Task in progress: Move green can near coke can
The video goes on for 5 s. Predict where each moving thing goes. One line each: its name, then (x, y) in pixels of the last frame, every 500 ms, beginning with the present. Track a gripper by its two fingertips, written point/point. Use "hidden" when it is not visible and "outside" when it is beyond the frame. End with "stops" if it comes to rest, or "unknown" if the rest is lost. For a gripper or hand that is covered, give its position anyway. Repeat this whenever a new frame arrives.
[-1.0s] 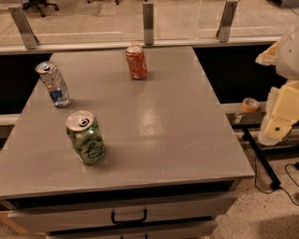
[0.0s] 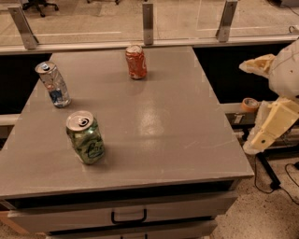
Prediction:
white gripper with yellow fingers: (240, 66)/(247, 149) (214, 79)/(214, 160) (201, 84)/(194, 161) (190, 88)/(179, 160) (171, 89)/(158, 160) (153, 91)/(133, 162) (142, 93)/(120, 163) (136, 96)/(113, 168) (127, 103)/(100, 174) (110, 105)/(86, 171) (88, 116)/(69, 169)

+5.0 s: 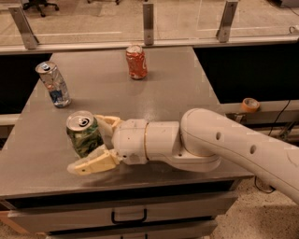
green soda can: (85, 138) (90, 135) (100, 126) (111, 116) (114, 112) (121, 100) (130, 87) (137, 76) (142, 68) (145, 66) (149, 66)
white gripper with yellow fingers: (88, 116)/(69, 169) (87, 119)/(75, 155) (97, 112)/(86, 141) (108, 103)/(97, 131) (112, 99)/(100, 128) (120, 89)/(108, 114) (129, 77)/(118, 100) (136, 67)/(126, 88) (141, 60)/(131, 78) (147, 58)/(134, 78) (160, 56)/(136, 82)

